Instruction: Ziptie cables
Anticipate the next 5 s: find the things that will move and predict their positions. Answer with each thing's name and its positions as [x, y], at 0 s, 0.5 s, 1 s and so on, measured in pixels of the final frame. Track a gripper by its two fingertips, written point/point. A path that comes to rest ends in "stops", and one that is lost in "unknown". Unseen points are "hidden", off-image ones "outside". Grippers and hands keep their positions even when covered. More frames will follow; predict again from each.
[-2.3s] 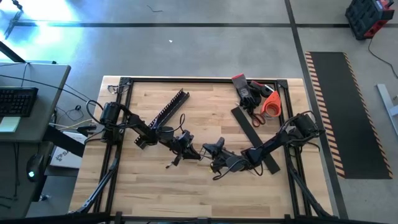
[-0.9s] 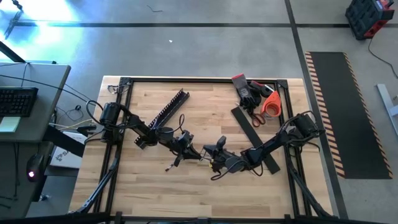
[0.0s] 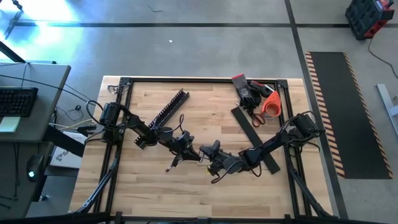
black zip tie: [201, 156] [201, 157] [200, 159] [200, 158] [200, 158] [200, 159] [199, 161] [198, 162] [198, 162] [200, 164] [204, 163]
robot's left gripper: [201, 160]/[201, 160] [201, 159]/[201, 159] [201, 159]/[201, 159] [201, 159]/[201, 159] [200, 160]/[200, 160] [200, 161]/[200, 161] [200, 161]/[200, 161] [200, 160]/[200, 160] [201, 162]/[201, 162] [208, 167]/[208, 167] [216, 168]/[216, 168]
robot's right gripper: [200, 148]/[200, 148] [199, 150]/[199, 150] [198, 154]/[198, 154] [201, 151]/[201, 146] [200, 150]/[200, 149] [200, 149]/[200, 149] [198, 154]/[198, 154] [198, 157]/[198, 157] [211, 160]/[211, 152] [209, 170]/[211, 160] [215, 171]/[219, 162]

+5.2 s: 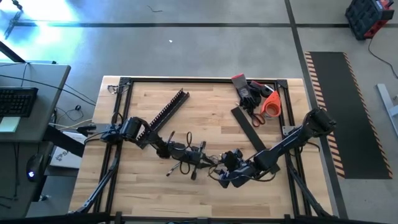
robot's left gripper: [217, 166]/[217, 166] [216, 166]/[216, 166] [216, 167]/[216, 168] [216, 168]/[214, 174] [215, 162]/[213, 168] [213, 164]/[211, 168] [212, 166]/[212, 166] [211, 166]/[211, 166] [213, 167]/[211, 171] stops
robot's right gripper: [214, 170]/[218, 162] [214, 166]/[220, 162] [215, 164]/[215, 164] [218, 161]/[218, 161] [216, 164]/[216, 164] [213, 167]/[214, 166] [215, 172]/[216, 168] [215, 171]/[216, 167] [215, 170]/[215, 170] stops

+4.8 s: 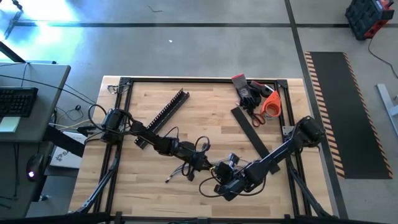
black zip tie: [211, 167] [211, 168] [212, 169] [213, 170] [217, 172] [222, 175] [228, 177] [226, 178] stops
robot's left gripper: [214, 170]/[214, 171] [212, 168]/[212, 168] [211, 167]/[211, 167] [211, 167]/[211, 168] [211, 167]/[211, 168] [210, 166]/[210, 167] [209, 165]/[209, 165] [209, 165]/[209, 166] [209, 166]/[209, 166] [208, 166]/[208, 166] [205, 165]/[205, 166]
robot's right gripper: [214, 170]/[214, 170] [228, 181]/[228, 181] [222, 182]/[223, 181] [212, 171]/[215, 165] [213, 168]/[213, 168] [231, 183]/[231, 183] [258, 192]/[258, 192] [218, 176]/[221, 170] [210, 169]/[212, 165] [211, 169]/[211, 169] [227, 180]/[227, 180]

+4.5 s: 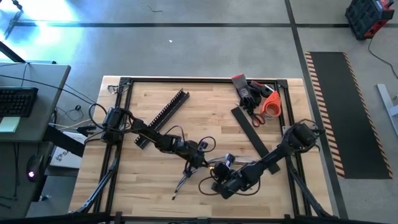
black zip tie: [224, 178] [224, 178] [224, 178] [221, 182] [218, 185] [218, 185] [218, 185] [218, 186] [215, 188] [212, 190] [209, 191]
black slotted cable duct: [162, 119] [162, 119] [162, 119] [162, 119] [162, 119] [170, 127] [177, 136] [180, 141] stops
robot's left gripper: [208, 166]/[208, 166] [205, 165]/[205, 166] [206, 163]/[203, 168] [195, 136]/[195, 143] [171, 112]/[175, 116] [176, 123]/[177, 125] [186, 141]/[186, 142] [189, 144]/[189, 149] [182, 162]/[182, 166] [194, 166]/[195, 172] [196, 167]/[197, 173]
robot's right gripper: [211, 169]/[211, 169] [227, 180]/[227, 180] [231, 179]/[232, 177] [229, 184]/[233, 173] [226, 177]/[230, 166] [224, 177]/[228, 166] [218, 172]/[218, 161] [217, 163]/[217, 154] [218, 163]/[218, 163] [213, 163]/[213, 163] [214, 164]/[214, 164]

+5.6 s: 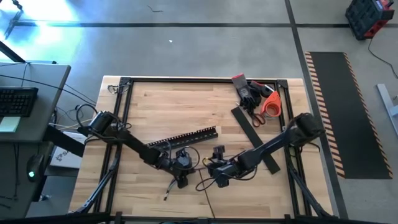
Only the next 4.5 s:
bundle of thin wires: [201, 170] [201, 169] [201, 168] [204, 166] [207, 163] [203, 162] [190, 151] [183, 142] [183, 140] [186, 141]
black zip tie: [206, 194] [205, 193] [204, 192] [208, 190] [214, 187] [210, 186] [194, 176] [186, 168] [186, 165] [191, 165]
robot's left gripper: [195, 172]/[195, 172] [196, 172]/[196, 172] [194, 171]/[194, 175] [194, 166]/[195, 173] [188, 168]/[190, 172] [183, 175]/[183, 175] [159, 156]/[159, 156] [150, 145]/[150, 145] [151, 144]/[152, 148] [158, 149]/[159, 153]
robot's right gripper: [211, 170]/[210, 160] [206, 170]/[205, 162] [214, 163]/[214, 163] [216, 161]/[216, 161] [225, 160]/[225, 160] [232, 159]/[232, 159] [214, 143]/[214, 143] [204, 133]/[204, 133] [203, 133]/[203, 133] [207, 130]/[207, 130]

